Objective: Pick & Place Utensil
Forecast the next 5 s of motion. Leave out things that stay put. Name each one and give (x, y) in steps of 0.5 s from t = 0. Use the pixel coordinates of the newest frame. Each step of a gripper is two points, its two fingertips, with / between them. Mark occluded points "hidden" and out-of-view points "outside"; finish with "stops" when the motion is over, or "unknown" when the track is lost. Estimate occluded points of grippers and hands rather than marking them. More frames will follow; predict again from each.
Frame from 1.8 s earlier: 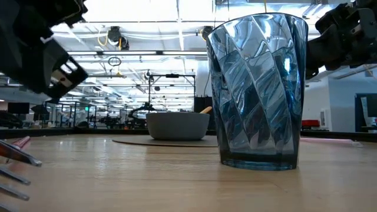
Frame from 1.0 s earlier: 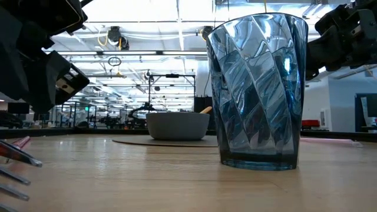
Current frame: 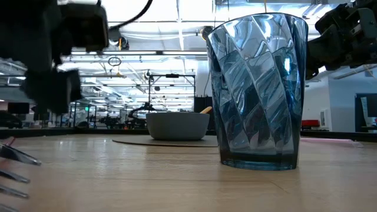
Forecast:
fork with red handle: (7, 160) (7, 160) (7, 160) (8, 154) (9, 147) (76, 147) (96, 112) (125, 80) (143, 79) (160, 87) (171, 96)
robot's left gripper: (62, 112)/(40, 75) (74, 49)/(31, 24) (43, 107)/outside (44, 139)/outside (38, 153)/outside (35, 153)/(28, 155) (53, 118)/(51, 119) (96, 81)/(95, 83) (121, 76)/(120, 77) (139, 73)/(138, 74) (162, 76)/(160, 77)
robot's right gripper: (286, 63)/(280, 69) (286, 64)/(280, 70) (286, 65)/(280, 71) (286, 67)/(280, 72) (286, 74)/(280, 79) (285, 78)/(280, 83) (285, 78)/(280, 83) (285, 76)/(279, 81) (285, 76)/(279, 81) (285, 77)/(279, 82) (287, 85)/(281, 89)

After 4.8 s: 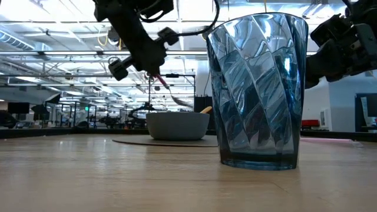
fork with red handle: (171, 93) (171, 101) (171, 108) (170, 112) (171, 115) (176, 122) stops
robot's left gripper: (158, 74)/(157, 75) (165, 81)/(163, 82) (164, 93)/(162, 94) (165, 99)/(161, 101) (166, 98)/(160, 102) (159, 96)/(154, 100) (159, 79)/(159, 82) (162, 42)/(162, 41) (148, 24)/(148, 23) (117, 25)/(115, 22) (108, 36)/(104, 32)
robot's right gripper: (286, 80)/(280, 85) (287, 86)/(281, 89) (287, 85)/(281, 90) (287, 86)/(282, 90) (287, 86)/(282, 91) (287, 86)/(282, 91) (286, 82)/(281, 87) (285, 75)/(280, 82) (304, 39)/(290, 50) (276, 16)/(263, 28) (230, 9)/(222, 21)

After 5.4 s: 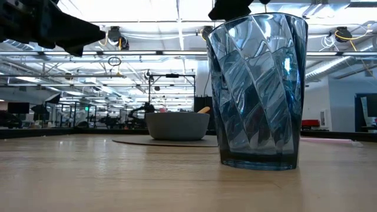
blue faceted glass: (258, 92) (258, 92) (258, 92) (258, 92) (258, 92) (258, 92) (263, 90) (268, 89) (272, 87) (281, 85) (303, 79)
robot's left gripper: (104, 33)/(98, 29) (104, 35)/(99, 31) (104, 35)/(99, 31) (104, 35)/(99, 31) (104, 36)/(99, 31) (104, 38)/(98, 34) (104, 38)/(98, 34) (104, 38)/(99, 34) (103, 41)/(98, 37) (103, 44)/(97, 41) (103, 46)/(97, 42)
robot's right gripper: (219, 15)/(210, 27) (228, 9)/(217, 22) (236, 35)/(224, 46) (240, 32)/(225, 45) (233, 34)/(221, 47) (229, 65)/(218, 77) (236, 79)/(228, 86) (230, 83)/(229, 84) (230, 84)/(229, 85) (240, 87)/(240, 88) (271, 80)/(270, 80)

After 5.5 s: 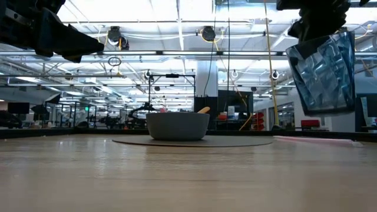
blue faceted glass: (323, 73) (314, 62) (278, 61) (252, 76) (236, 90) (235, 98) (233, 97) (231, 102) (228, 106) (228, 110) (227, 112)
robot's left gripper: (103, 46)/(97, 42) (103, 45)/(97, 42) (103, 45)/(97, 41) (104, 40)/(99, 36) (110, 43)/(106, 39) stops
robot's right gripper: (298, 69)/(297, 69) (297, 58)/(297, 58) (267, 56)/(267, 56) (239, 77)/(239, 77) (230, 86)/(230, 87) (230, 90)/(230, 90) (229, 89)/(229, 89) (229, 95)/(229, 96) (225, 97)/(225, 97) (225, 102)/(225, 102) (226, 103)/(226, 103)

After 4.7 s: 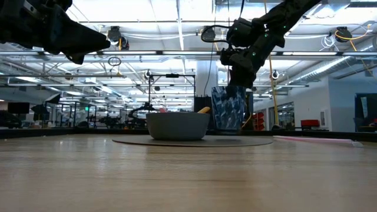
robot's right gripper: (226, 102)/(226, 102) (226, 104)/(226, 104) (225, 110)/(225, 110) (228, 113)/(229, 113) (230, 109)/(230, 109) (230, 107)/(230, 107) (231, 110)/(231, 110) (231, 113)/(231, 113) (230, 112)/(231, 114) (228, 108)/(230, 111) (225, 102)/(227, 105)

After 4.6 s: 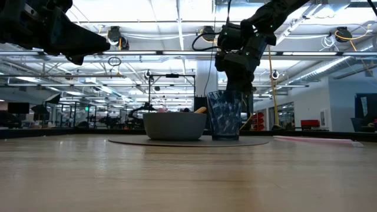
robot's right gripper: (226, 106)/(228, 108) (225, 102)/(228, 105) (232, 83)/(235, 87) (266, 87)/(272, 87) (272, 114)/(279, 114) (275, 127)/(283, 127) (275, 130)/(282, 130) (272, 130)/(278, 130) (262, 114)/(268, 116) (244, 73)/(249, 78) (254, 83)/(260, 84)

